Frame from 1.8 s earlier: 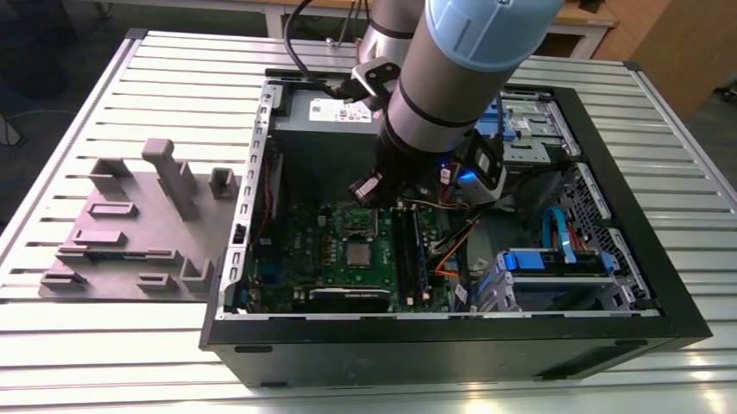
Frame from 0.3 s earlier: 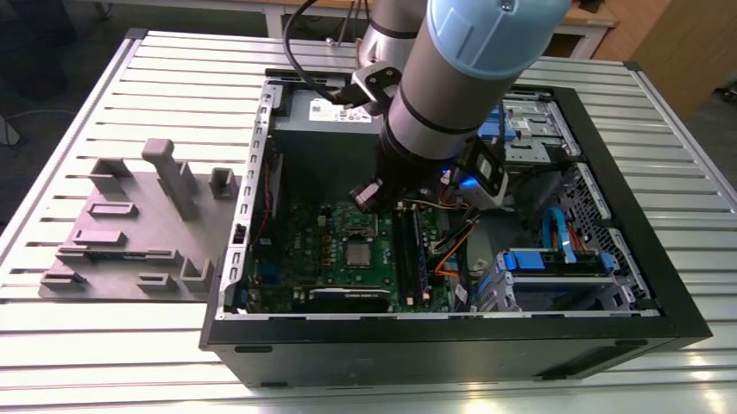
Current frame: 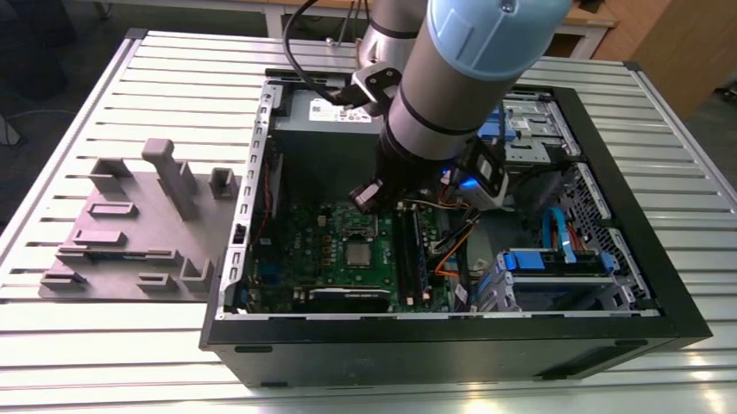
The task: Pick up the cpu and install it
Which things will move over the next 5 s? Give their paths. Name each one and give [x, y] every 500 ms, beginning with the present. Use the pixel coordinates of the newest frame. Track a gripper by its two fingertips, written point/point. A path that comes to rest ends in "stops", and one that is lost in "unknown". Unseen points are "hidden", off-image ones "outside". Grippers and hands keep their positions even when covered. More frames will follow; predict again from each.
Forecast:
metal CPU socket load plate: [359, 222] [359, 223] [359, 225] [359, 231] [359, 241] [358, 251] stops

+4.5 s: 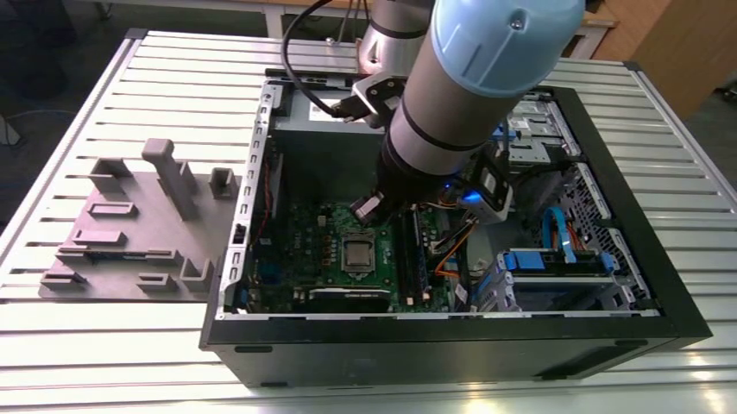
gripper: [389, 221]/[389, 222] [388, 224]/[388, 224] [375, 225]/[374, 226] [366, 226]/[366, 227] [365, 227]/[365, 227] [365, 227]/[365, 227] [367, 227]/[367, 227] [377, 227]/[377, 227] [378, 225]/[378, 225] [379, 221]/[378, 221] [385, 221]/[384, 221]

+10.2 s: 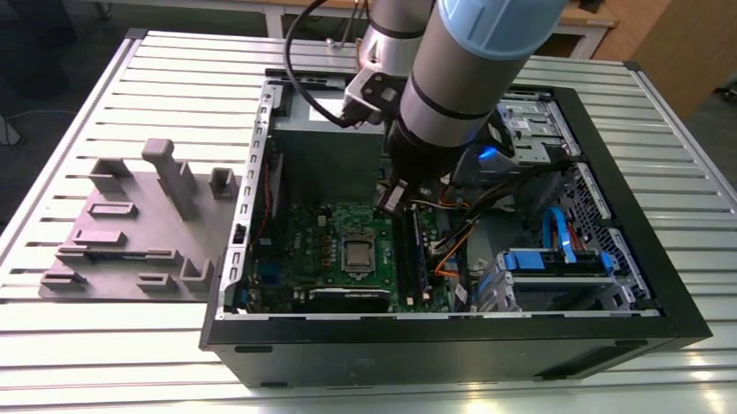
gripper: [399, 206]/[398, 207] [397, 207]/[397, 207] [395, 207]/[395, 208] [395, 210]/[395, 210] [396, 215]/[395, 215] [396, 218]/[396, 219] [395, 218]/[395, 219] [393, 218]/[392, 219] stops

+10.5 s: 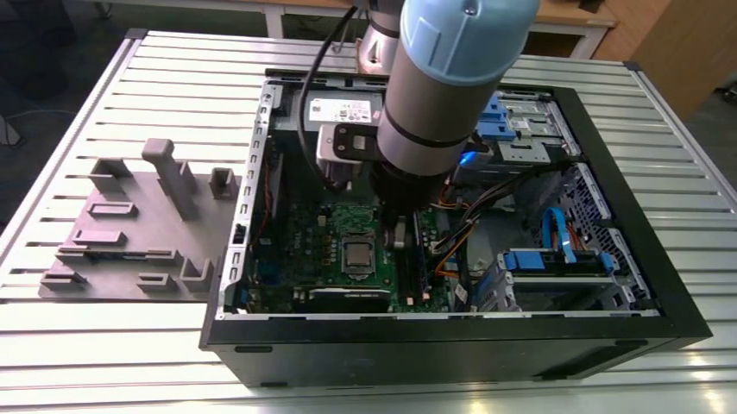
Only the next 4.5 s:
gripper: [389, 237]/[389, 237] [389, 241]/[389, 241] [389, 243]/[389, 243] [389, 245]/[389, 246] [389, 248]/[389, 249] [389, 253]/[389, 253] [388, 255]/[388, 256] stops

